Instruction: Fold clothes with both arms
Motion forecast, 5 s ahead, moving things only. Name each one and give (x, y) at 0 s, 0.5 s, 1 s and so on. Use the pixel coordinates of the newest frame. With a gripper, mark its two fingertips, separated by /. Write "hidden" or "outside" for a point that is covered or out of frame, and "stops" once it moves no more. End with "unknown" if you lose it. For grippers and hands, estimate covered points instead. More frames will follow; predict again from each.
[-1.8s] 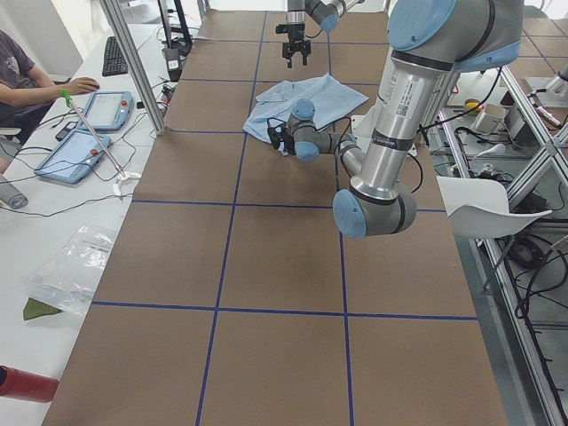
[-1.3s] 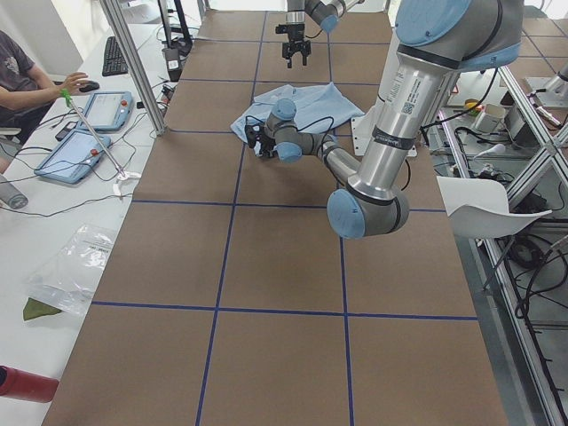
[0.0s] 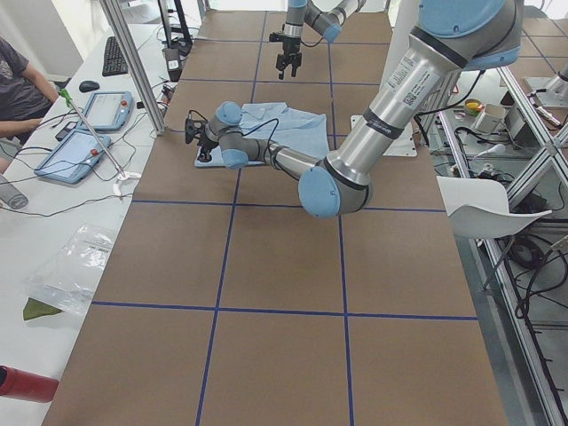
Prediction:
robot's left gripper: (200, 159)/(200, 146) (215, 169)/(217, 155) (223, 179)/(225, 165) (225, 181)/(226, 167) (225, 182)/(227, 168) (225, 181)/(226, 167) (225, 180)/(226, 165) (225, 178)/(226, 164) stops
robot's right gripper: (282, 80)/(293, 78) (297, 102)/(299, 94) (310, 113)/(303, 102) (313, 122)/(303, 109) (313, 124)/(303, 111) (307, 115)/(297, 102) (308, 105)/(298, 93) (310, 110)/(304, 97) (319, 118)/(324, 109) (317, 119)/(327, 113) (313, 119)/(322, 114)

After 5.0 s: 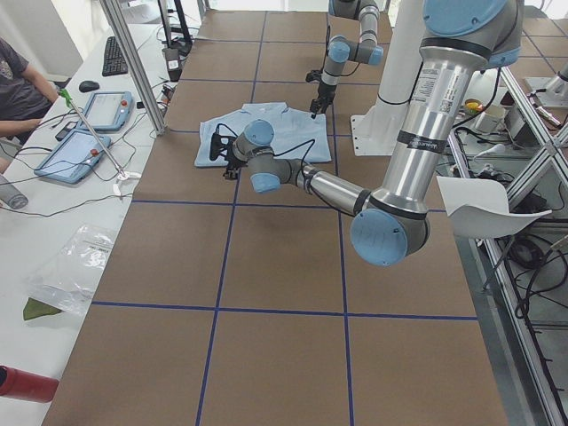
robot's left gripper: (225, 175)/(227, 161) (225, 175)/(227, 160) (225, 175)/(227, 160) (225, 175)/(227, 160) (225, 174)/(227, 159) (228, 169)/(229, 154) (260, 151)/(256, 137) (303, 151)/(296, 139) (322, 161)/(315, 150) (329, 163)/(322, 152) (332, 163)/(325, 153)

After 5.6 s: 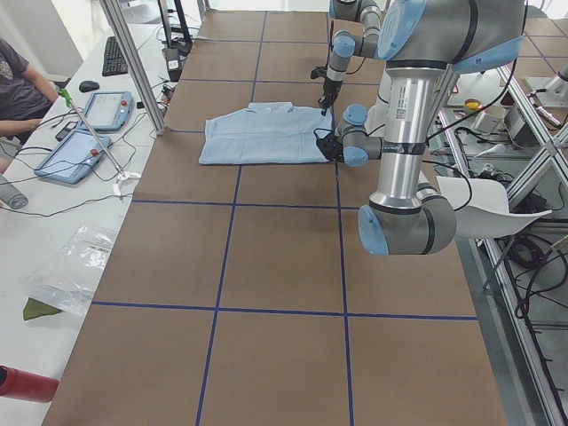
light blue shirt: (268, 134) (267, 132) (264, 132) (256, 132) (248, 133) (241, 133) stops
robot's left gripper: (331, 160)/(329, 157) (330, 149)/(330, 149) (317, 123)/(316, 123) (271, 118)/(271, 118) (245, 124)/(245, 123) (222, 134)/(222, 134) (208, 145)/(208, 145) (203, 153)/(200, 146) (198, 155)/(195, 144) (206, 158)/(204, 146) (213, 184)/(217, 172)
robot's right gripper: (323, 115)/(323, 115) (323, 113)/(323, 113) (316, 103)/(316, 102) (288, 91)/(288, 91) (256, 94)/(257, 94) (236, 103)/(236, 103) (227, 109)/(228, 109) (223, 112)/(224, 112) (212, 109)/(221, 104) (211, 95)/(222, 89) (233, 66)/(240, 59)

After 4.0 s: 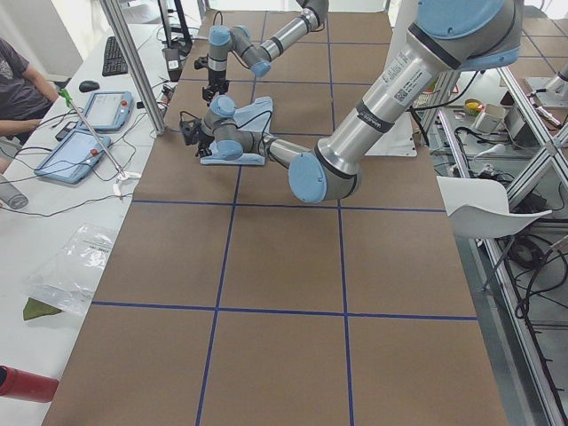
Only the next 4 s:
robot's left gripper: (198, 155)/(195, 144) (207, 159)/(205, 147) (213, 188)/(217, 176) (210, 241)/(220, 228) (220, 272)/(236, 246) (229, 279)/(243, 252) (227, 279)/(242, 251) (227, 273)/(242, 246) (227, 269)/(243, 242)
robot's right gripper: (211, 108)/(221, 103) (212, 94)/(224, 87) (235, 63)/(242, 56) (260, 30)/(262, 23) (274, 22)/(274, 16) (272, 22)/(271, 15) stops

